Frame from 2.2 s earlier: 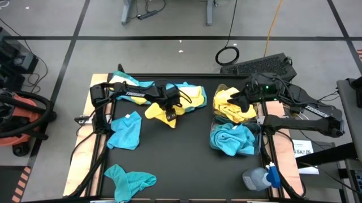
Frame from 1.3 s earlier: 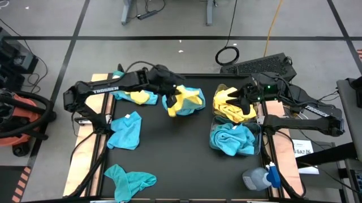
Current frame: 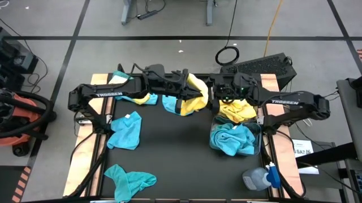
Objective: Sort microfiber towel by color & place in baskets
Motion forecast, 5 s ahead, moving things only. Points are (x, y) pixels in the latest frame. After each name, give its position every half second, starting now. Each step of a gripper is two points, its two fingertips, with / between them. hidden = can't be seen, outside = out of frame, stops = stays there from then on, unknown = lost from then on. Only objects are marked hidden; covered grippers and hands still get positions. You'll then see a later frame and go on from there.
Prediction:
yellow microfiber towel: (195, 95) (195, 96) (202, 97) (224, 95) (234, 97) (234, 101) (233, 102) (231, 103) stops
robot's left gripper: (204, 94)/(204, 94) (206, 98)/(206, 98) (205, 96)/(204, 102) (195, 90)/(193, 101) (190, 93)/(189, 103) (189, 94)/(188, 104) (189, 95)/(188, 105) (188, 98)/(187, 108) stops
robot's right gripper: (193, 99)/(193, 87) (193, 96)/(192, 89) (196, 97)/(196, 96) (222, 89)/(222, 89) (248, 91)/(248, 91) (247, 101)/(247, 101) (246, 102)/(246, 102) (241, 105)/(241, 105) (242, 107)/(244, 106) (238, 104)/(245, 101) (236, 98)/(244, 94)

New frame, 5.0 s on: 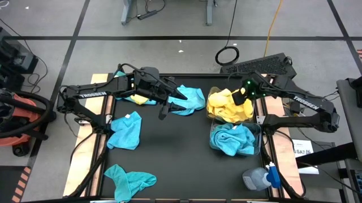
robot's left gripper: (187, 99)/(186, 109) (187, 99)/(186, 109) (184, 102)/(183, 111) (184, 102)/(183, 111) (185, 97)/(185, 106) (181, 101)/(181, 109) (169, 118)/(170, 126) (155, 132)/(157, 141) (147, 148)/(149, 157) (142, 166)/(144, 177) (132, 181)/(134, 191)
robot's right gripper: (236, 98)/(244, 94) (237, 95)/(240, 94) (236, 106)/(236, 106) (238, 105)/(238, 105) (237, 97)/(237, 97) (232, 95)/(238, 91) (229, 101)/(231, 93) (228, 109)/(228, 100) (228, 114)/(227, 104) (229, 119)/(226, 109) (230, 123)/(227, 113)

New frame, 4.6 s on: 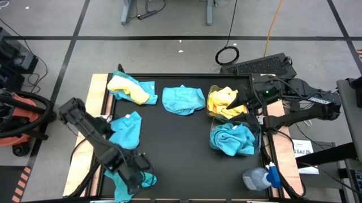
teal microfiber towel: (128, 182) (128, 182) (129, 182) (133, 181) (146, 179) (163, 149) (191, 122) (212, 118) (231, 130) stops
robot's left gripper: (141, 170)/(142, 181) (129, 183)/(132, 193) (124, 178)/(132, 190) (128, 183)/(136, 193) (139, 182)/(140, 182) (157, 149)/(157, 149) (191, 119)/(191, 119) (210, 114)/(210, 114) (230, 125)/(230, 125) (223, 129)/(223, 129) (223, 129)/(224, 131)
robot's right gripper: (229, 120)/(227, 110) (230, 124)/(227, 114) (231, 125)/(227, 115) (231, 125)/(227, 115) (231, 125)/(228, 115) (231, 125)/(228, 115) (236, 132)/(232, 122) (247, 131)/(244, 122) (249, 129)/(247, 120) (245, 128)/(245, 118) (231, 130)/(233, 121)

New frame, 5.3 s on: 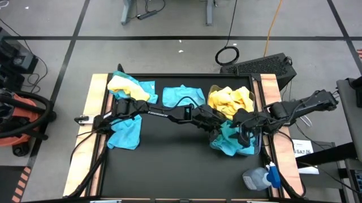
robot's left gripper: (223, 129)/(224, 133) (225, 130)/(226, 135) (222, 130)/(223, 136) (224, 129)/(224, 135) (222, 127)/(222, 134) (220, 126)/(220, 133) (213, 127)/(213, 134) (196, 123)/(197, 130) (194, 123)/(195, 130) (194, 119)/(195, 126) (184, 106)/(185, 113)
robot's right gripper: (229, 137)/(230, 128) (232, 132)/(232, 132) (248, 135)/(248, 135) (247, 138)/(247, 138) (245, 140)/(245, 139) (244, 138)/(246, 132) (230, 132)/(231, 125) (229, 137)/(228, 133) (228, 140)/(228, 138) (230, 143)/(230, 140) (230, 138)/(229, 134)

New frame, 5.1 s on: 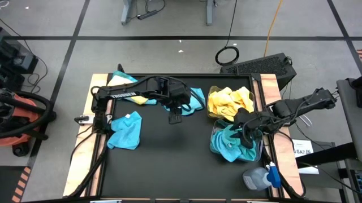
light blue microfiber towel: (126, 131) (126, 131) (126, 131) (126, 131) (126, 131) (126, 132) (135, 131) (151, 129) (172, 123) (196, 117) (214, 117)
robot's left gripper: (180, 104)/(181, 112) (166, 105)/(167, 113) (148, 111)/(150, 118) (128, 119)/(132, 125) (125, 125)/(130, 133) (123, 126)/(129, 133) (129, 131)/(134, 137) (147, 134)/(148, 134) (172, 120)/(172, 121) (199, 116)/(199, 117) (216, 116)/(216, 116)
robot's right gripper: (230, 137)/(230, 131) (231, 136)/(230, 125) (231, 136)/(230, 125) (231, 136)/(230, 125) (231, 137)/(231, 126) (231, 137)/(231, 126) (230, 137)/(229, 126) (230, 137)/(229, 126) (229, 137)/(228, 126) (224, 130)/(223, 118) (220, 129)/(220, 116)

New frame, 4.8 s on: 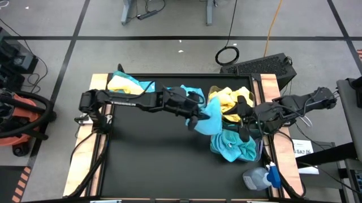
light blue microfiber towel: (208, 118) (218, 116) (220, 119) (225, 124) (233, 127) (240, 130) (244, 131) (244, 131) (244, 131) (244, 133) (243, 136)
robot's left gripper: (209, 116)/(209, 117) (221, 121)/(221, 121) (222, 120)/(222, 121) (221, 117)/(221, 127) (217, 119)/(218, 129) (217, 115)/(218, 125) (217, 113)/(218, 123) (217, 113)/(218, 122) (217, 113)/(217, 123) (216, 114)/(217, 123) (214, 115)/(215, 124)
robot's right gripper: (223, 127)/(223, 115) (216, 126)/(218, 114) (216, 123)/(217, 119) (230, 131)/(230, 131) (257, 131)/(257, 131) (254, 140)/(254, 139) (252, 142)/(253, 140) (252, 146)/(255, 138) (253, 139)/(255, 133) (249, 141)/(249, 141) (247, 145)/(247, 145)

